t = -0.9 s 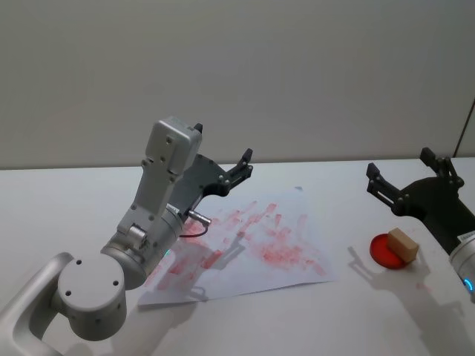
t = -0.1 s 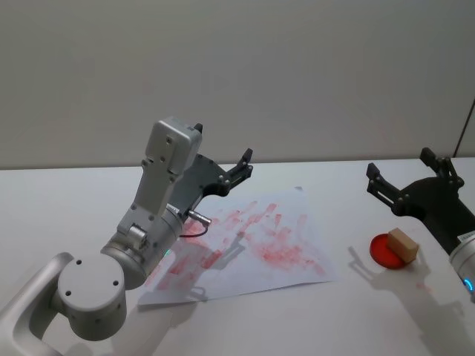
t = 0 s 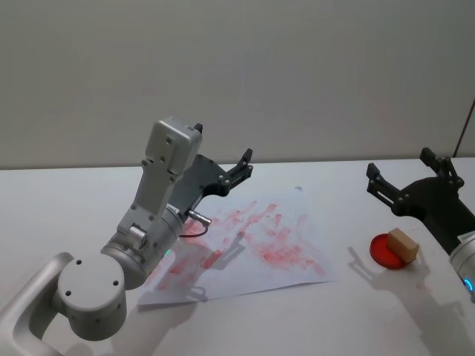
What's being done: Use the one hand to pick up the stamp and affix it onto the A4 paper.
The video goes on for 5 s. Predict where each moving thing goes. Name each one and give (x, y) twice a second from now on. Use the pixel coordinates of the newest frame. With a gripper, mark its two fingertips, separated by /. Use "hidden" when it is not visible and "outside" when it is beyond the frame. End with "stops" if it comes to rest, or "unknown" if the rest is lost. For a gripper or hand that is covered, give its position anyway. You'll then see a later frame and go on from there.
wooden stamp: (402, 245) (402, 245) (402, 245) (402, 245) (402, 245) (402, 245) (403, 245) (388, 229) (357, 216) (318, 215) (303, 232)
robot's right gripper: (372, 169)/(422, 154) (381, 173)/(431, 158) (408, 200)/(458, 188) (399, 232)/(444, 217) (388, 248)/(430, 232) (390, 249)/(419, 238) (399, 247)/(410, 243) (390, 236)/(399, 232) (349, 211)/(357, 206) (313, 223)/(320, 217) (296, 243)/(302, 237)

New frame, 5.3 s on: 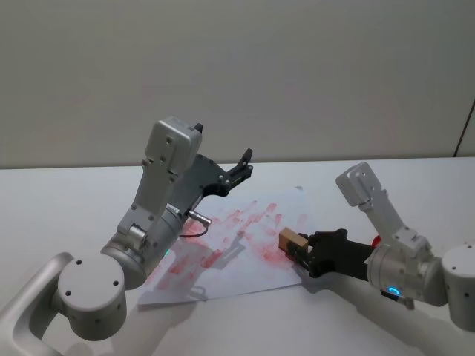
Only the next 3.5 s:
wooden stamp: (293, 243) (292, 243) (330, 230) (367, 216) (405, 202) (403, 220) (401, 238) (400, 249)
robot's right gripper: (291, 247)/(298, 241) (291, 248)/(298, 242) (300, 222)/(307, 217) (352, 194)/(361, 189) (403, 208)/(412, 204) (402, 226)/(411, 222) (397, 238)/(406, 234) (386, 244)/(410, 234)

